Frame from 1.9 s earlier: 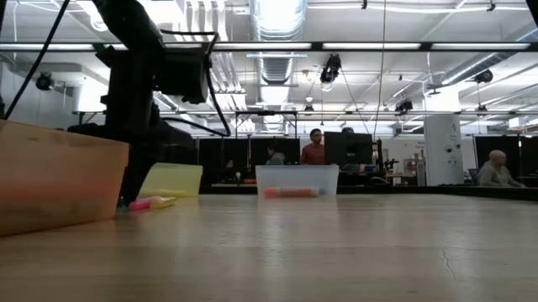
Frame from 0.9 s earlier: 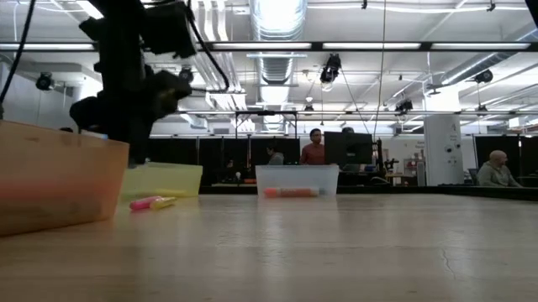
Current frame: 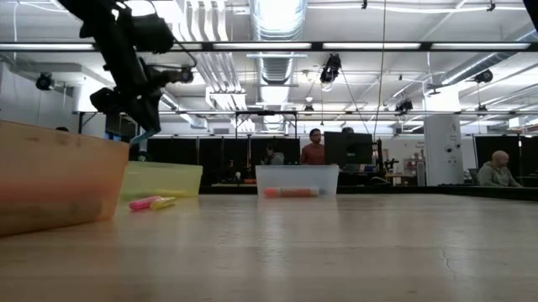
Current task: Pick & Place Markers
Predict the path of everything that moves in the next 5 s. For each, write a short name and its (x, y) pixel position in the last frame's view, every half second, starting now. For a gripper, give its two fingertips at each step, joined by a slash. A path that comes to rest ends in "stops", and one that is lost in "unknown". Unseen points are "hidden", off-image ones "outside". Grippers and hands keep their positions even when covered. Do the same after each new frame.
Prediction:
blue marker: (144, 136) (142, 178) (141, 192) (141, 192) (141, 192) (141, 192) hidden hidden hidden hidden hidden
pink marker: (145, 203) (145, 203) (145, 203) (145, 203) (145, 203) (145, 203) (141, 203) (131, 203) (131, 201) (139, 197) (148, 194)
robot's left gripper: (154, 135)/(157, 133) (154, 158)/(160, 156) (164, 149)/(175, 142) (168, 134)/(179, 124) (151, 163)/(164, 154) (137, 200)/(153, 192) (135, 217)/(150, 212) (134, 217)/(140, 215) (148, 187)/(150, 186) (166, 137)/(168, 136) (146, 146)/(152, 145)

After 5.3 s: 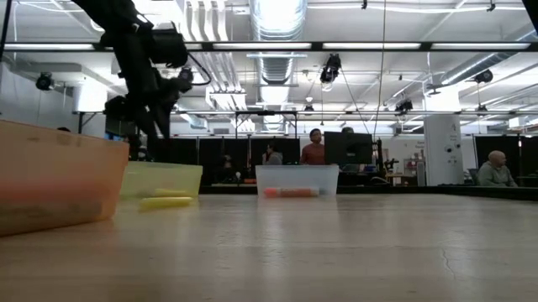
yellow marker: (166, 202) (166, 202) (166, 202) (166, 202) (160, 202) (166, 167) (162, 130) (152, 148) (151, 194) stops
robot's left gripper: (153, 147)/(163, 144) (177, 135)/(187, 128) (170, 168)/(181, 162) (168, 205)/(179, 203) (168, 211)/(172, 210) (176, 180)/(179, 179) (169, 134)/(171, 133) (156, 150)/(159, 150) (154, 159)/(161, 157) (192, 60)/(195, 50) (167, 15)/(164, 1)

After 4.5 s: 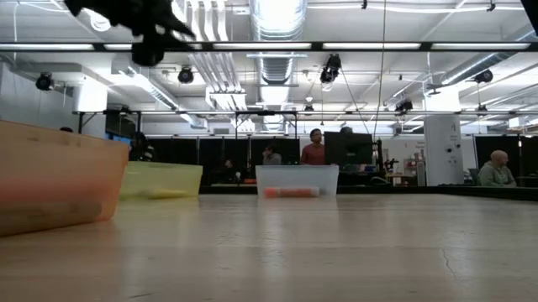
robot's left gripper: (192, 60)/(195, 50) (167, 15)/(164, 1) (154, 35)/(147, 19) (155, 42)/(148, 29) (144, 55)/(136, 42) (135, 44)/(126, 32) (134, 45)/(124, 33) (144, 67)/(140, 58) (146, 76)/(142, 67) stops
robot's right gripper: outside outside outside (308, 8)/(307, 14) (376, 21)/(373, 27) (409, 42)/(405, 48) (422, 67)/(418, 71) (420, 91)/(417, 95) (416, 97)/(413, 100) stops

